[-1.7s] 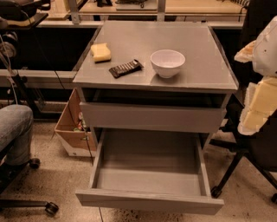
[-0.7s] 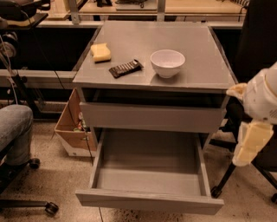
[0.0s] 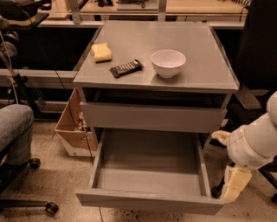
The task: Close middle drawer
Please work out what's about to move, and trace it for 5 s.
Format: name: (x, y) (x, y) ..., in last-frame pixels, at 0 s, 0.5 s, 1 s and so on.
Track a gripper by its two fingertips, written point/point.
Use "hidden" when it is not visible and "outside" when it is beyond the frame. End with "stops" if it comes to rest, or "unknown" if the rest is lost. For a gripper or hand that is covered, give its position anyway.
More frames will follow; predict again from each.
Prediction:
gray drawer: (150, 169) (150, 169) (150, 169) (150, 169) (150, 169) (150, 169) (150, 169) (150, 168) (150, 165) stops
robot gripper: (212, 135)/(225, 200) (208, 143)/(220, 207) (201, 156)/(210, 215) (191, 166)/(196, 220) (180, 167)/(184, 217) (171, 166)/(174, 213) (162, 163)/(166, 205) (154, 161)/(158, 196) (150, 160)/(154, 190) (150, 156)/(153, 188) (151, 154)/(154, 193)

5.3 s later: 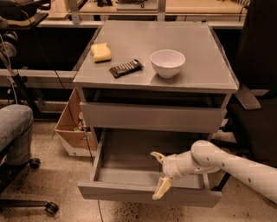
gray drawer: (150, 163) (150, 163) (150, 160) (150, 156) (150, 152) (150, 149) stops
robot gripper: (151, 153)/(155, 198) (149, 162)/(152, 202) (146, 172)/(148, 195) (146, 169)/(147, 186) (145, 167)/(146, 177) (146, 165)/(146, 173) (148, 163)/(148, 177) (151, 173)/(151, 184) (154, 183)/(154, 191) (157, 189)/(157, 195) (160, 187)/(160, 192)

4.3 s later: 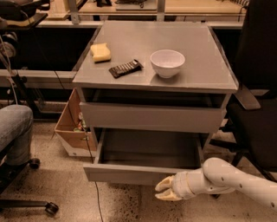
gray drawer: (150, 149) (150, 149) (150, 149) (150, 148) (150, 145) (150, 143) (151, 140) (151, 137) (150, 133) (150, 131) (151, 129)
robot gripper: (156, 189)/(156, 196) (159, 188)/(159, 193) (162, 186)/(162, 190) (164, 184)/(164, 187) (164, 181)/(164, 184) (165, 178)/(165, 180) (162, 172)/(162, 174) (160, 167)/(160, 169) (159, 164)/(159, 166) (156, 159)/(156, 162) (154, 155)/(154, 157)

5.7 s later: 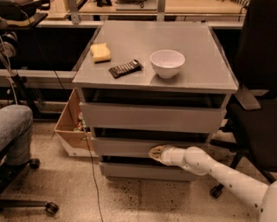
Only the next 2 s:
robot gripper: (150, 152)/(150, 155) (151, 154)/(151, 157) (153, 156)/(153, 158) (161, 165)/(161, 167) (171, 173)/(171, 176)

